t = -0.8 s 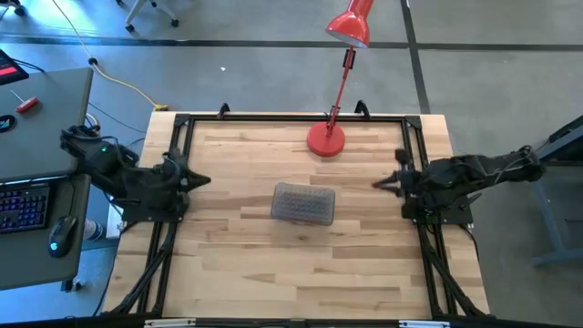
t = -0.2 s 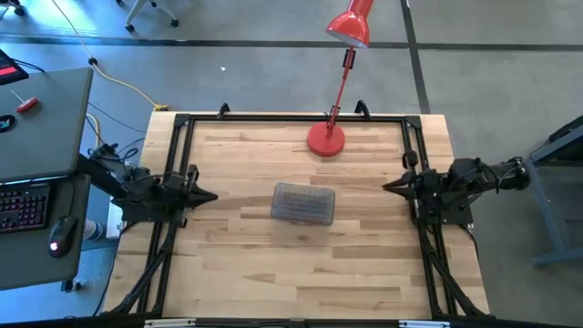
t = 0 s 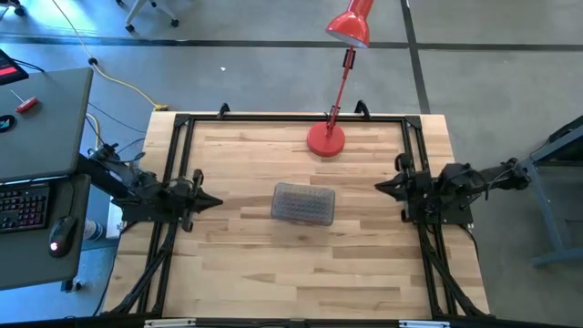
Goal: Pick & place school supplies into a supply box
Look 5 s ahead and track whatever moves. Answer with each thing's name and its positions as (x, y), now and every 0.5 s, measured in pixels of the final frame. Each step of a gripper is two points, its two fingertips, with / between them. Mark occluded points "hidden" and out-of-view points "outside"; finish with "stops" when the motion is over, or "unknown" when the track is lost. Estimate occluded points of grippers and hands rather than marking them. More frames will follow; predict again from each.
robot's right gripper: (374, 187)/(374, 187) (368, 194)/(368, 194) stops

